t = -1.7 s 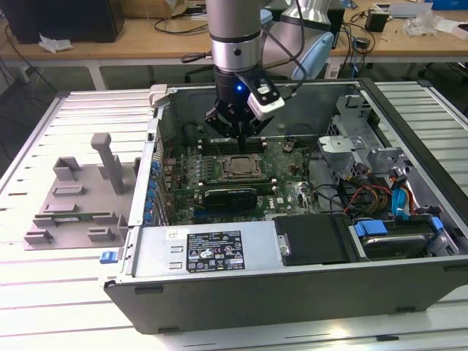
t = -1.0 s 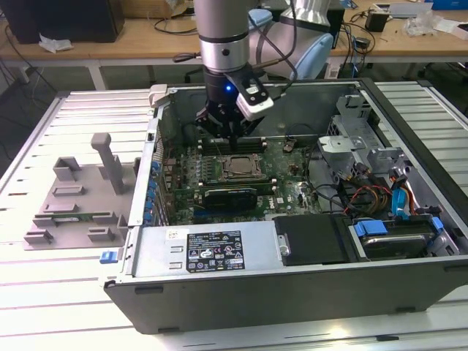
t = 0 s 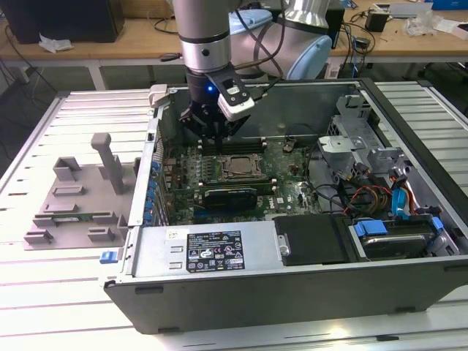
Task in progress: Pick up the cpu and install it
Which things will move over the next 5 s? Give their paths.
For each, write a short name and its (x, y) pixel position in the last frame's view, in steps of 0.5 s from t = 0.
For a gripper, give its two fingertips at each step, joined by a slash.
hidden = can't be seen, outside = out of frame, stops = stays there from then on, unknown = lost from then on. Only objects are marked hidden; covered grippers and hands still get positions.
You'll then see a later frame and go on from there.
metal CPU socket lever: (218, 148) (218, 148) (218, 148) (218, 148) (218, 148) (218, 148) (218, 148) (218, 148) (221, 148) (229, 147) (230, 147)
gripper: (220, 151)/(220, 151) (219, 151)/(219, 152) (213, 152)/(213, 152) (210, 150)/(210, 150) (207, 144)/(207, 144) (205, 140)/(205, 140) (205, 136)/(205, 136) (209, 135)/(209, 135) (217, 135)/(217, 135) (223, 134)/(223, 134) (224, 134)/(224, 134)

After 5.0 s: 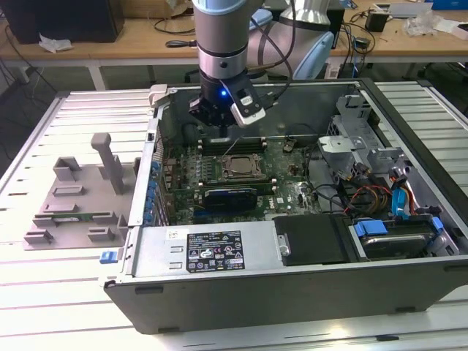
gripper: (224, 134)/(224, 134) (226, 135)/(225, 135) (232, 136)/(232, 136) (235, 138)/(235, 138) (237, 140)/(236, 140) (238, 141)/(237, 141) (239, 144)/(238, 144) (240, 146)/(239, 146) stops

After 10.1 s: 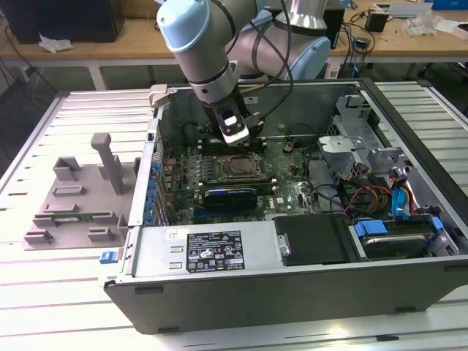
gripper: (246, 152)/(246, 152) (246, 153)/(246, 153) (247, 153)/(246, 153) (247, 154)/(246, 154) (247, 154)/(246, 154) (247, 151)/(246, 151) (247, 152)/(246, 152) (244, 157)/(244, 157) (240, 162)/(240, 162) (239, 164)/(238, 164) (239, 157)/(239, 157)

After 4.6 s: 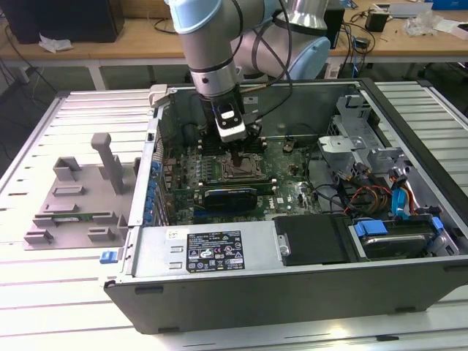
gripper: (239, 163)/(238, 163) (239, 155)/(239, 155) (239, 154)/(239, 154) (240, 153)/(240, 153) (236, 154)/(236, 154) (234, 154)/(234, 154) (235, 154)/(234, 154) (238, 156)/(238, 156) (244, 156)/(243, 156) (244, 157)/(244, 157) (245, 161)/(244, 161)

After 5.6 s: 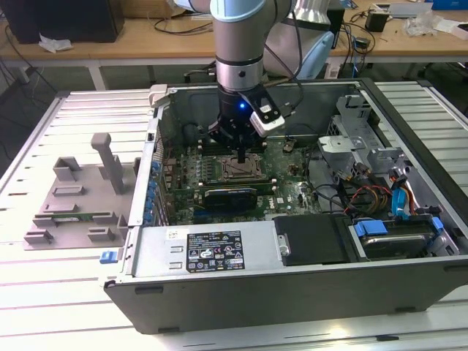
gripper: (241, 161)/(241, 161) (242, 160)/(241, 160) (242, 157)/(241, 157) (242, 156)/(241, 156) (242, 156)/(241, 156) (242, 159)/(242, 159) (243, 165)/(242, 165) (243, 168)/(243, 168) (243, 170)/(243, 170) (238, 171)/(238, 171) (237, 172)/(237, 172)

